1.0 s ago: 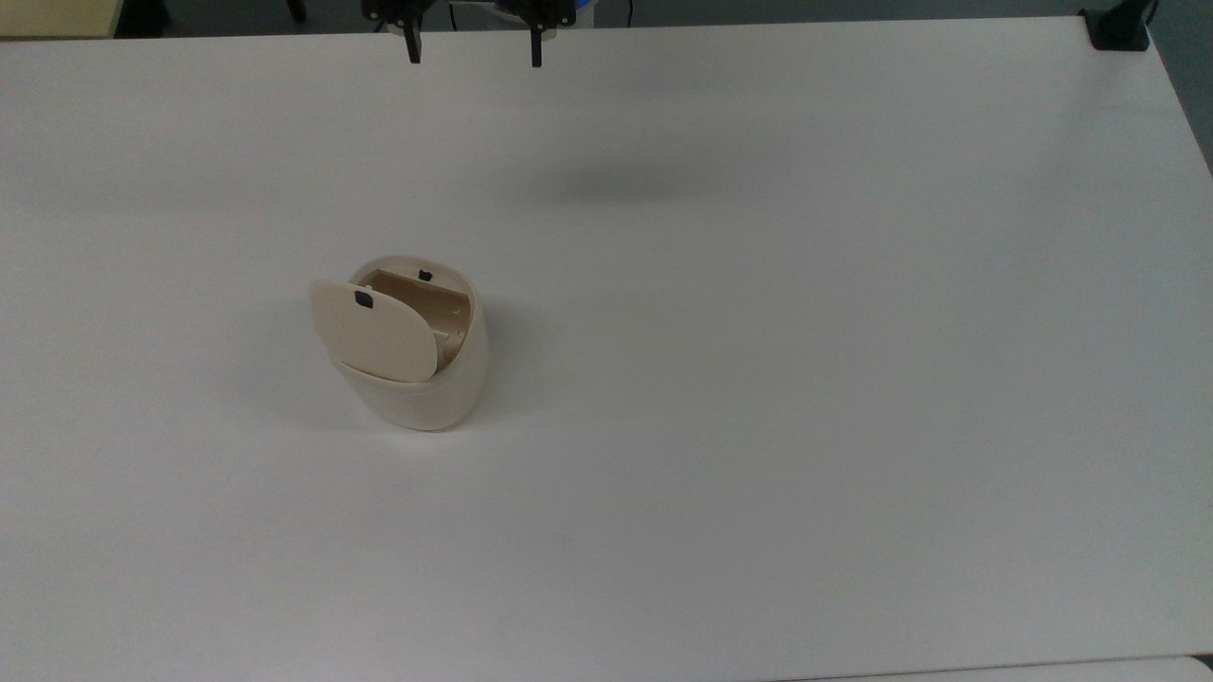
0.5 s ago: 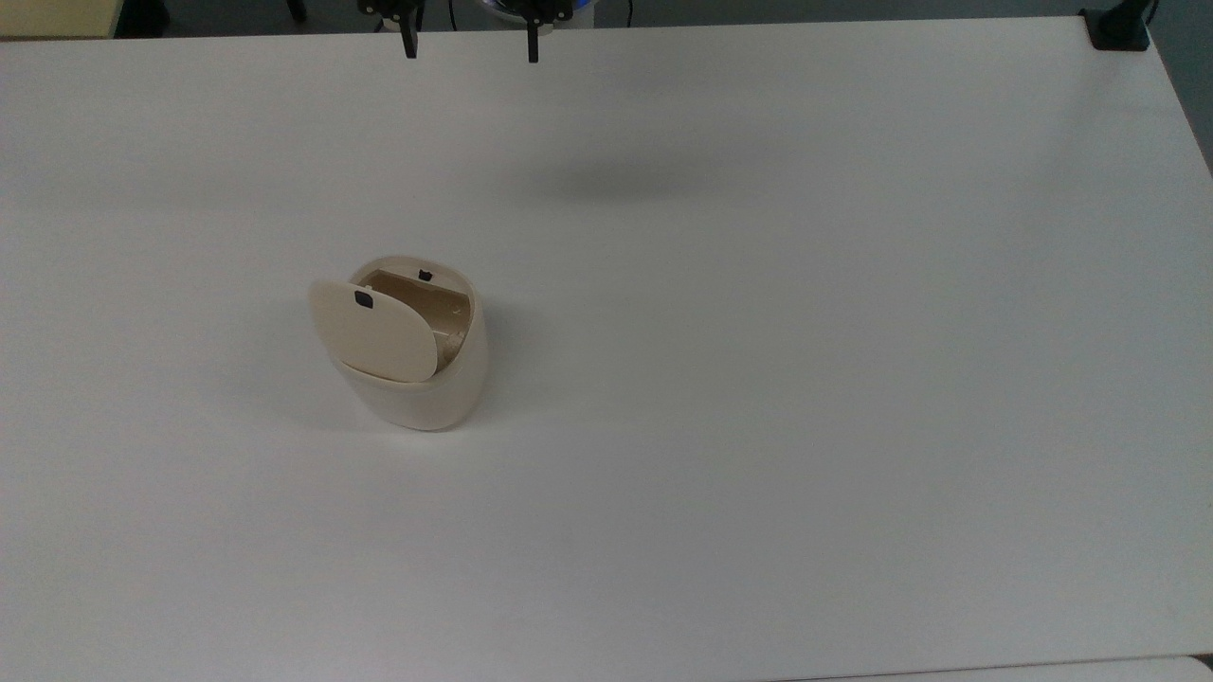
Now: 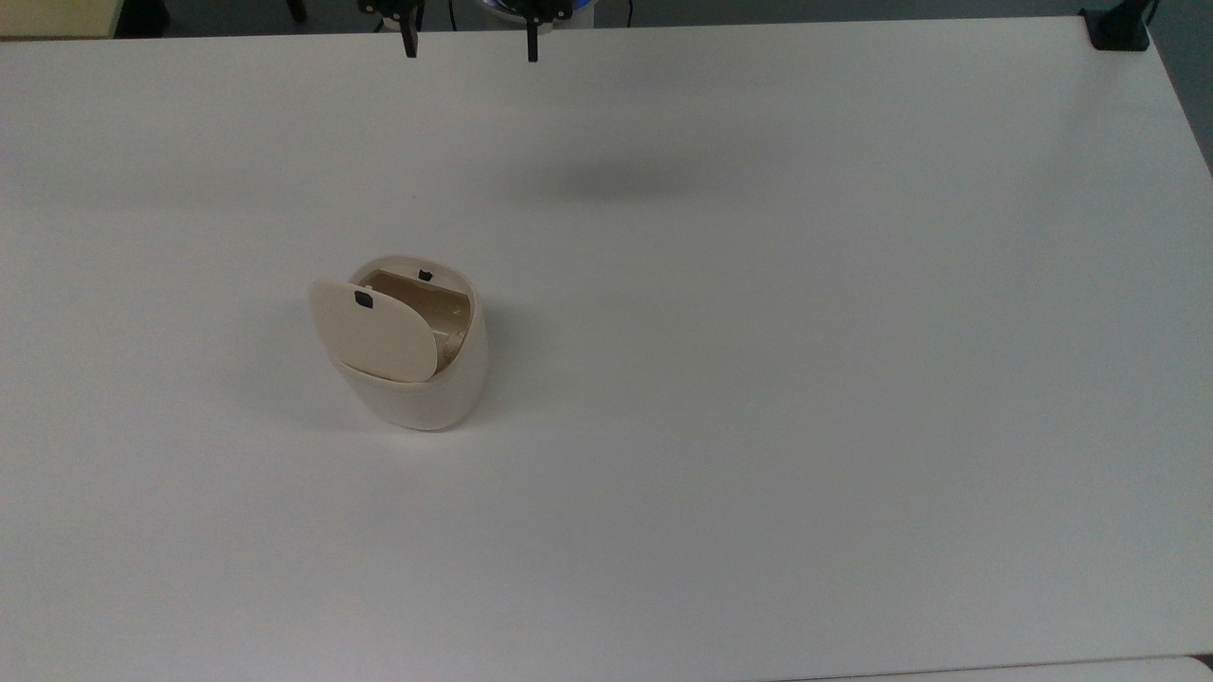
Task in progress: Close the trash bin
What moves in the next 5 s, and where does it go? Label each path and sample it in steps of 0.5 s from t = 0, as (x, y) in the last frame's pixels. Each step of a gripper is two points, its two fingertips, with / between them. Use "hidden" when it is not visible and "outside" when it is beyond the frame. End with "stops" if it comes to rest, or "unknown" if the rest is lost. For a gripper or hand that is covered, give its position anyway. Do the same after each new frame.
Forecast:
beige trash bin lid: (373, 332) (373, 332) (373, 332) (373, 332) (373, 332) (382, 324) (400, 318) stops
gripper: (424, 56)/(533, 62) (458, 70)/(501, 72) (476, 79)/(477, 79) (391, 205)/(392, 205) (335, 308)/(336, 308) (350, 300)/(351, 301) (397, 288)/(398, 289) (405, 298)/(405, 298) (487, 240)/(488, 240) (498, 112)/(506, 113) (457, 79)/(547, 89)

